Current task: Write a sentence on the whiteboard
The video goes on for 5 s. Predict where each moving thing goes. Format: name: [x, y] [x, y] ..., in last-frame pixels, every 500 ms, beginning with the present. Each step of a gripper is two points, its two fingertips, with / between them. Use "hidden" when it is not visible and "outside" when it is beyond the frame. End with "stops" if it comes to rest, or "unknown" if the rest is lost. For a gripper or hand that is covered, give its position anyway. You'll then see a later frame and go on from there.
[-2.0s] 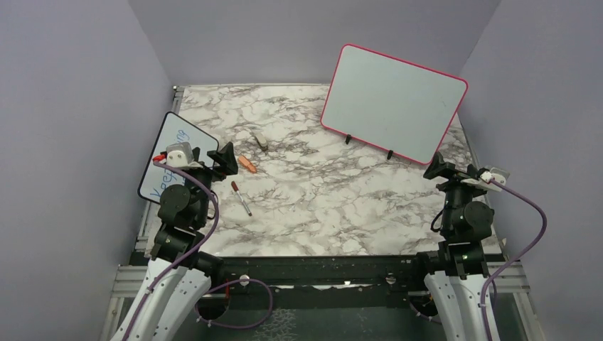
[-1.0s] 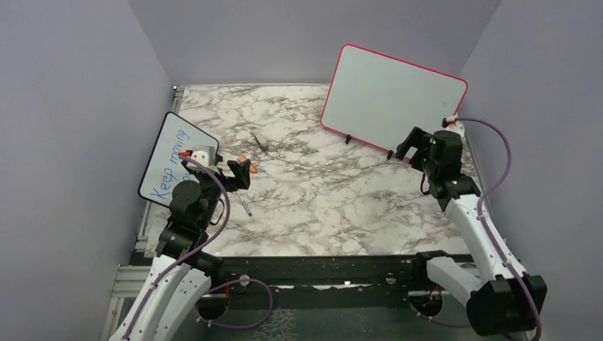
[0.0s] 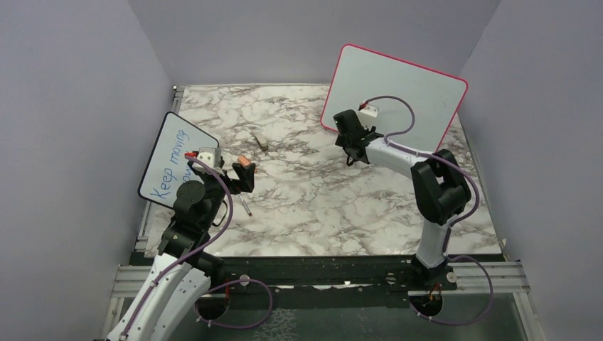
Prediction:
red-framed whiteboard: [392, 103] [392, 103] [388, 106] [379, 116] [347, 130] [345, 143] [348, 150] stops
robot's left gripper: [225, 160]/[254, 163] [226, 160]/[255, 164] [226, 160]/[255, 164] [226, 160]/[255, 164] [219, 160]/[249, 162] [211, 163]/[241, 162] [208, 163]/[239, 160] [209, 163]/[239, 160] [213, 168]/[242, 163] [220, 182]/[245, 175] [230, 192]/[244, 188]
robot's right gripper: [344, 140]/[358, 144] [344, 137]/[352, 140] [347, 140]/[349, 140] [340, 161]/[343, 161] [321, 182]/[324, 182] [322, 198]/[325, 198] [324, 202]/[327, 201] [325, 206]/[332, 204] [323, 197]/[340, 194] [339, 188]/[364, 184] [348, 186]/[375, 183]

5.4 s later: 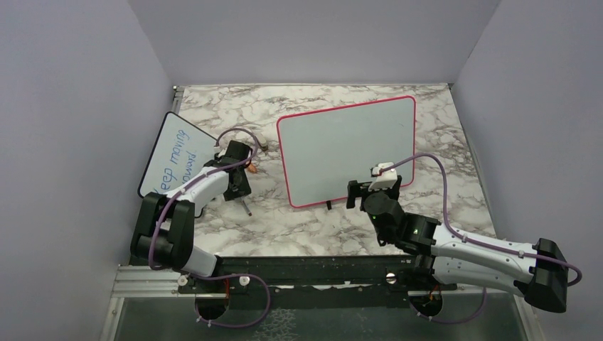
white marker pen: [242, 200] [244, 197] [246, 194] [249, 171] [267, 158] [282, 152] [288, 151] [293, 154] [294, 154] stops
red-brown marker cap: hidden hidden hidden [239, 155] [255, 142] [270, 137] [276, 136] [280, 139] [281, 140] stops
robot's left gripper: [234, 197]/[243, 194] [240, 196]/[244, 195] [245, 192]/[245, 192] [243, 163]/[244, 163] [259, 149]/[259, 148] [281, 148]/[281, 147] [287, 146]/[287, 146] [291, 150]/[291, 150] [292, 150]/[292, 150] [292, 150]/[292, 150] [288, 154]/[290, 150]
robot's right gripper: [349, 185]/[378, 181] [350, 184]/[379, 180] [344, 185]/[373, 178] [322, 183]/[348, 172] [303, 177]/[326, 164] [288, 166]/[309, 155] [287, 164]/[301, 157] [291, 157]/[299, 154] [291, 157]/[298, 155] [294, 157]/[297, 156] [296, 159]/[298, 158]

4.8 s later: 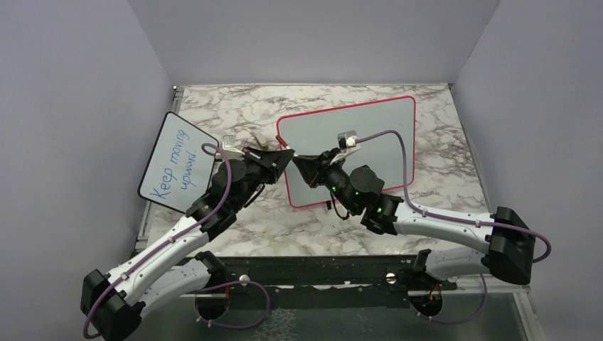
white marker pen: [295, 154] [306, 159] [320, 162] [324, 169] [325, 182] [322, 188] [326, 190] [332, 190] [340, 182] [348, 171] [351, 172]
red-brown marker cap: [282, 141] [291, 146] [302, 152] [306, 162] [305, 177] [301, 187] hidden hidden hidden hidden hidden
robot's left gripper: [292, 150]/[292, 150] [270, 155]/[284, 152] [251, 151]/[281, 162] [267, 150]/[291, 171] [292, 164]/[304, 194] [306, 177]/[309, 197] [308, 193]/[308, 195] [298, 186]/[299, 188] [276, 161]/[277, 162] [255, 161]/[257, 161] [255, 186]/[258, 185]
robot's right gripper: [294, 157]/[297, 157] [306, 159]/[308, 158] [320, 161]/[322, 160] [323, 171]/[325, 169] [323, 183]/[325, 181] [321, 191]/[322, 188] [321, 196]/[322, 193] [335, 200]/[335, 196] [343, 181]/[344, 178] [351, 173]/[353, 170] [352, 174]/[354, 172]

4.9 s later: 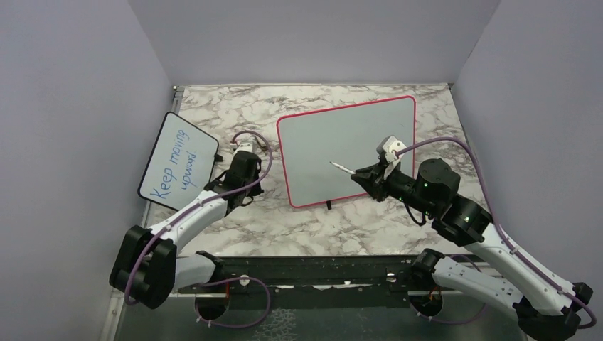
white marker pen: [351, 172] [351, 172] [348, 170] [346, 163] [343, 158] [340, 156] [337, 154] [328, 156] [319, 161] [311, 164] [303, 168]
robot's left gripper: [255, 184]/[258, 184] [253, 190]/[259, 189] [239, 165]/[260, 161] [250, 132]/[271, 133] [271, 118]/[287, 122] [283, 116]/[292, 120] [289, 120]/[290, 121] [287, 133]/[287, 133] stops
robot's right gripper: [352, 174]/[354, 172] [352, 175]/[354, 173] [348, 175]/[350, 173] [345, 164]/[347, 162] [345, 156]/[347, 154] [339, 159]/[342, 157] [336, 155]/[338, 153] [322, 160]/[325, 158] [319, 160]/[322, 158] [307, 165]/[310, 162] [299, 160]/[302, 157]

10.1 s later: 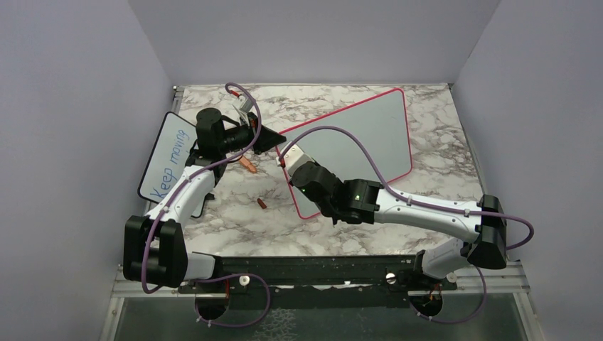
robot's right gripper: [308, 170]/[310, 167] [307, 165]/[309, 163] [306, 161]/[309, 159] [307, 158]/[309, 156] [306, 156]/[309, 153] [315, 158]/[318, 156] [314, 164]/[317, 162] [315, 164]/[318, 162] [315, 162]/[317, 160] stops

